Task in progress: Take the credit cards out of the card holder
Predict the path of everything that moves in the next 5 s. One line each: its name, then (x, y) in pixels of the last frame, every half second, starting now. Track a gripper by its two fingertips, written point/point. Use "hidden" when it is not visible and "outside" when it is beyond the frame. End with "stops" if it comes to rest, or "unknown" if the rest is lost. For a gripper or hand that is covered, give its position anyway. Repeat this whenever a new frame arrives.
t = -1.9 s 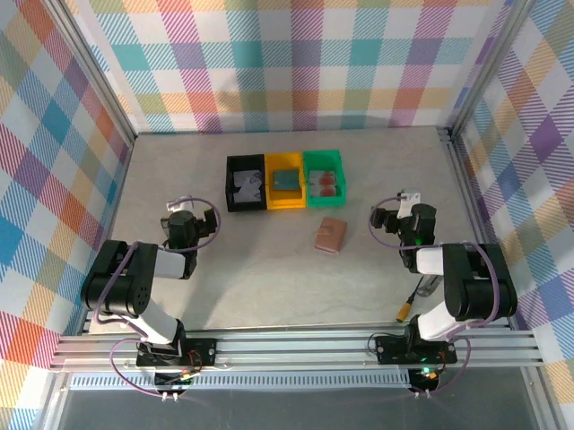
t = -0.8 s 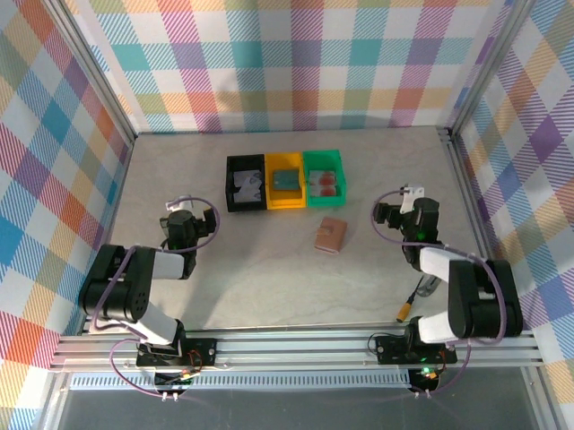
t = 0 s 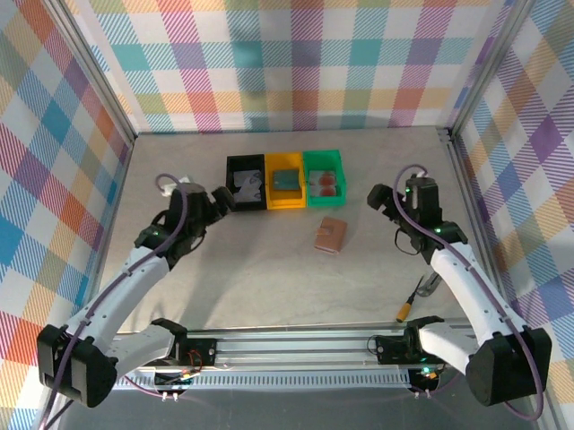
robot's left gripper: (196, 212)/(224, 195) (226, 238)/(256, 229) (239, 243)/(269, 236) (272, 228)/(304, 225) (305, 226)/(335, 229) (306, 225)/(334, 231) (308, 226)/(335, 232) (309, 227)/(332, 232) (313, 229)/(332, 233) (317, 230)/(332, 233) (318, 230)/(329, 232)
robot's right gripper: (376, 193)/(403, 209) (342, 236)/(371, 241) (335, 238)/(358, 242) (344, 228)/(363, 236) (352, 230)/(368, 239) (355, 225)/(371, 234) stops

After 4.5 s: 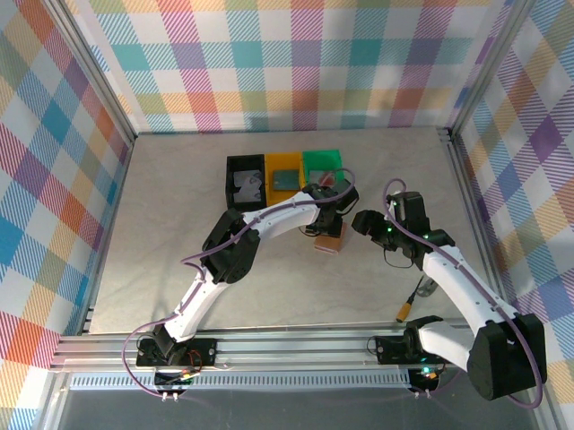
brown leather card holder: (331, 236) (329, 237) (326, 239) (326, 243) (329, 245) (327, 249) stops
robot's left gripper: (317, 230)/(332, 233) (318, 230)/(329, 232) (315, 234)/(323, 235) (314, 237)/(320, 238) (312, 245)/(314, 245) (303, 251)/(309, 251) (293, 246)/(311, 245) (283, 240)/(305, 238) (270, 239)/(297, 236) (259, 243)/(289, 240) (257, 249)/(286, 246)
robot's right gripper: (355, 222)/(371, 231) (355, 223)/(370, 232) (350, 229)/(365, 239) (345, 233)/(354, 240) (331, 241)/(336, 245) (332, 241)/(337, 244) (330, 241)/(336, 245) (326, 243)/(328, 245) (310, 245)/(311, 246) (294, 254)/(296, 254) (290, 247)/(297, 250)

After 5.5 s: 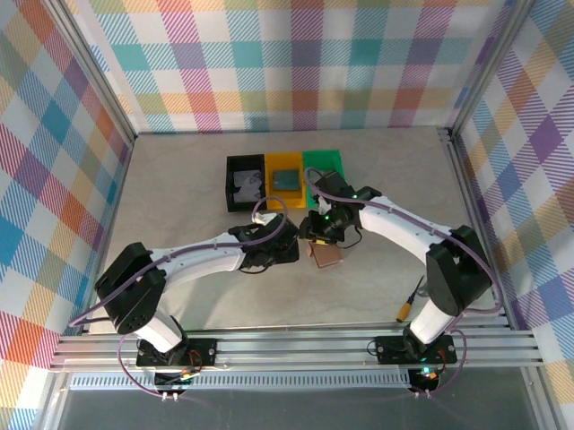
robot's right gripper: (304, 237)/(314, 239) (317, 250)/(331, 251) (316, 256)/(333, 255) (319, 261)/(336, 258) (318, 259)/(337, 253) (318, 259)/(337, 252) (323, 257)/(334, 253) (328, 255)/(329, 255) (325, 253)/(325, 253) (320, 249)/(320, 249) (334, 254)/(334, 254)

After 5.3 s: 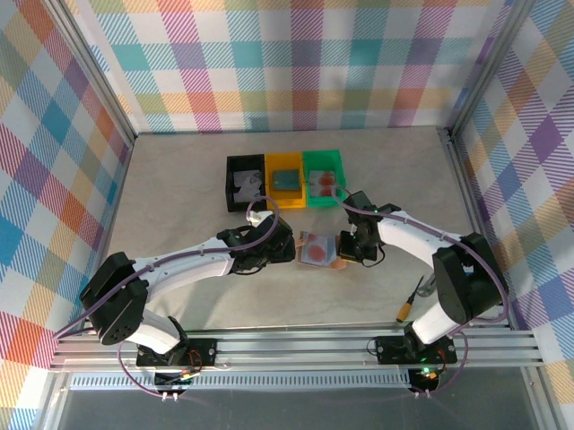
robot's left gripper: (259, 250)/(287, 247) (267, 253)/(294, 250) (277, 252)/(304, 249) (277, 257)/(304, 254) (277, 260)/(303, 257) stops
robot's right gripper: (345, 258)/(345, 258) (344, 263)/(344, 263) (341, 264)/(341, 264) (341, 264)/(341, 264) (340, 263)/(348, 265) (334, 250)/(336, 250) (320, 243)/(320, 243) (324, 253)/(324, 253) (323, 251)/(327, 253) (316, 246)/(320, 248) (316, 248)/(319, 250)

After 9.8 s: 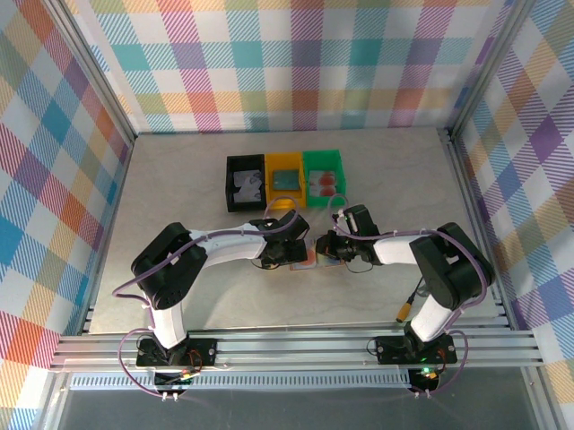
brown leather card holder: (317, 253) (317, 254) (317, 254) (317, 254) (316, 253) (315, 253) (315, 254) (314, 255) (315, 257) (318, 261) (321, 263)
robot's right gripper: (314, 249)/(314, 249) (318, 250)/(318, 250) (317, 250)/(319, 251) (315, 250)/(318, 251) (312, 248)/(315, 249) (311, 248)/(313, 249) (311, 249)/(312, 250) (311, 251)/(311, 251) (314, 253)/(314, 253) (317, 256)/(317, 256) (321, 259)/(321, 259)

